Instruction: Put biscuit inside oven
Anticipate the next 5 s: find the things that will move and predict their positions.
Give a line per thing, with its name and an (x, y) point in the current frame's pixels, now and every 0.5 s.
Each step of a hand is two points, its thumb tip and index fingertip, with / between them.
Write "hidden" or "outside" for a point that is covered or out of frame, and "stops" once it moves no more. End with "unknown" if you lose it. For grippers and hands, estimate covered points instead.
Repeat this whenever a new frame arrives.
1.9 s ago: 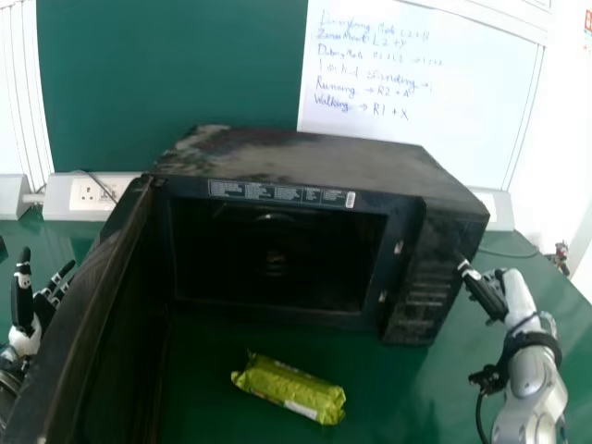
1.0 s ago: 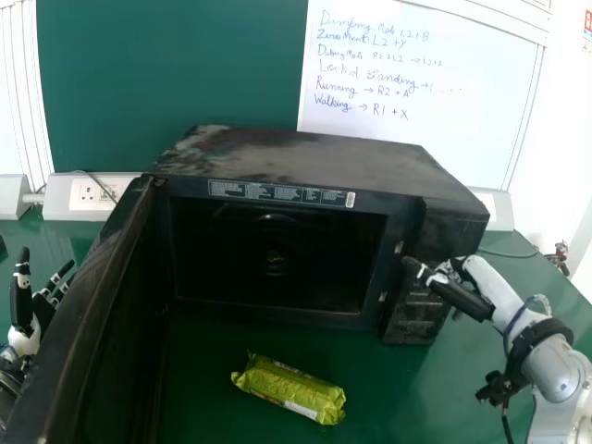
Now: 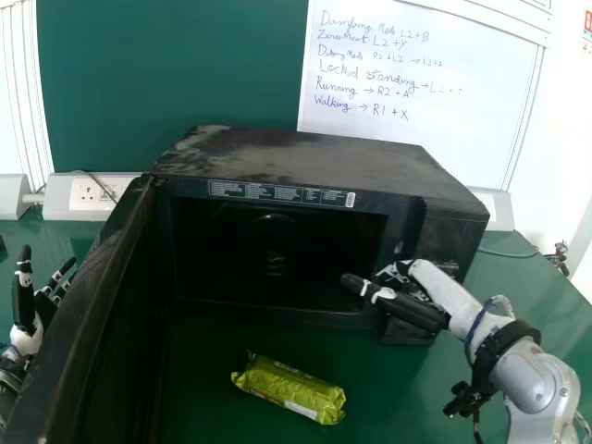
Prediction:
right robot hand: (342, 278)/(363, 289) (314, 298)/(338, 296) (287, 326)/(317, 305) (269, 345)/(304, 311) (263, 363)/(300, 319) (257, 400)/(288, 345) (253, 413)/(284, 355) (261, 410)/(295, 360) (262, 406)/(298, 361) (262, 411)/(299, 367) (263, 415)/(301, 372)

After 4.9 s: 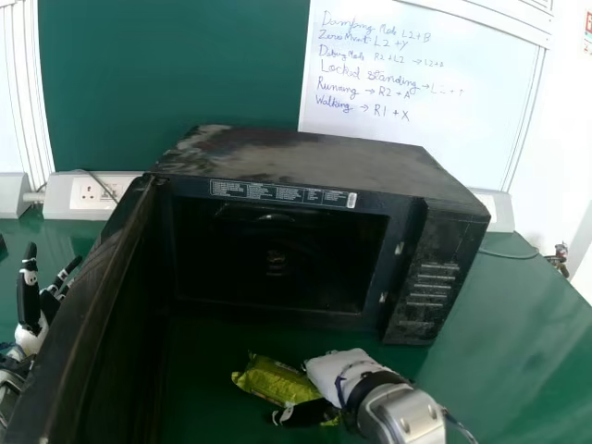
yellow-green biscuit packet: (289, 388) (287, 390) (285, 391) (284, 392) (283, 391) (281, 391) (281, 387) (281, 381) (281, 380) (280, 382) (282, 370)
right robot hand: (263, 415)/(301, 372) (265, 414)/(300, 374) (267, 413)/(300, 376) (269, 411)/(300, 378) (269, 406)/(297, 377) (270, 408)/(294, 376) (271, 404)/(294, 374) (272, 397)/(294, 370) (271, 395)/(294, 369) (270, 397)/(295, 370) (271, 386)/(299, 359)

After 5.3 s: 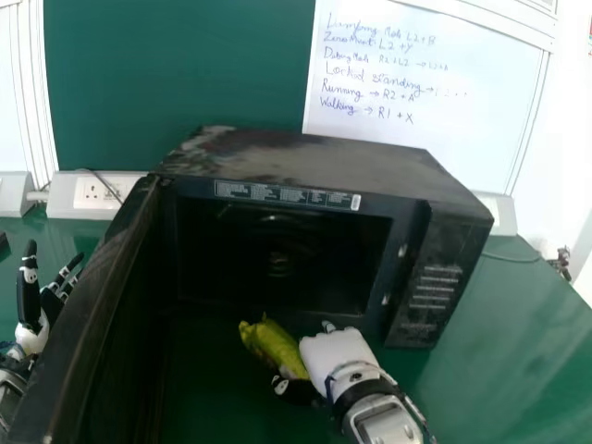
yellow-green biscuit packet: (285, 357) (284, 325) (282, 296) (278, 280) (272, 263) (267, 253) (268, 246) (274, 244) (276, 245) (278, 245) (274, 242)
right robot hand: (273, 374)/(302, 346) (271, 340)/(301, 315) (268, 310)/(300, 286) (263, 293)/(295, 270) (258, 274)/(287, 252) (256, 264)/(283, 242) (260, 258)/(285, 236) (266, 255)/(289, 233) (269, 256)/(290, 233) (270, 257)/(291, 232) (268, 255)/(288, 227)

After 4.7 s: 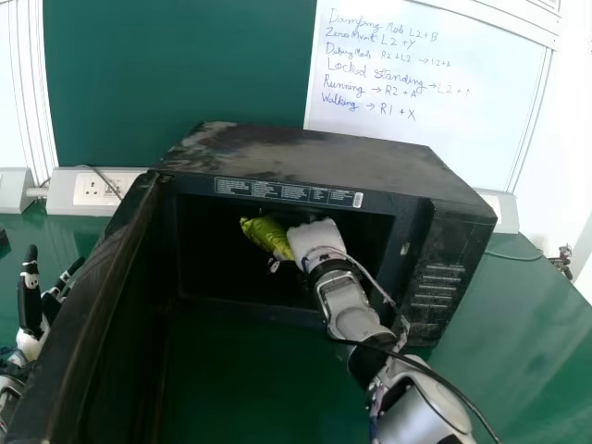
yellow-green biscuit packet: (277, 245) (273, 240) (271, 252) (269, 265) (267, 273) stops
right robot hand: (269, 257)/(290, 231) (266, 254)/(287, 225) (255, 251)/(282, 221) (244, 248)/(278, 218) (236, 247)/(278, 217) (230, 276)/(273, 243) (240, 290)/(280, 254) (288, 277)/(310, 269) (335, 264)/(339, 284) (385, 255)/(371, 296) (446, 263)/(411, 297)

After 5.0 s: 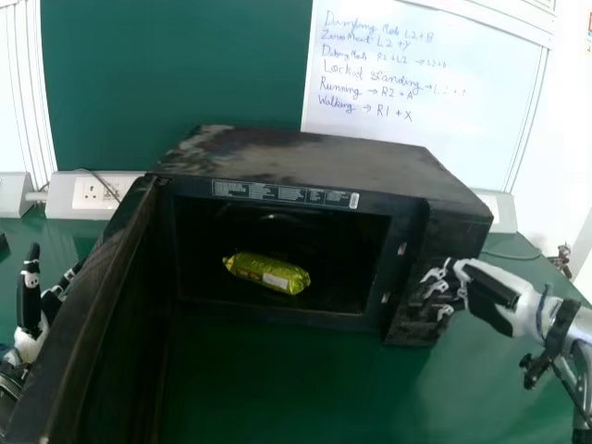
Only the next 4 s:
black microwave oven door: (104, 339) (108, 339) (128, 339) (214, 333) (271, 305) (282, 284) (284, 275) stops
left robot hand: (35, 244)/(86, 259) (46, 241)/(101, 257) (58, 239)/(117, 256) (71, 239)/(140, 253) (83, 239)/(152, 253) (85, 238)/(155, 253) (104, 237)/(171, 253) (136, 233)/(198, 255) (150, 227)/(209, 253)
right robot hand: (446, 263)/(411, 297) (461, 261)/(443, 298) (473, 259)/(469, 299) (474, 261)/(473, 302) (475, 262)/(475, 304) (475, 262)/(475, 304) (474, 263)/(474, 305) stops

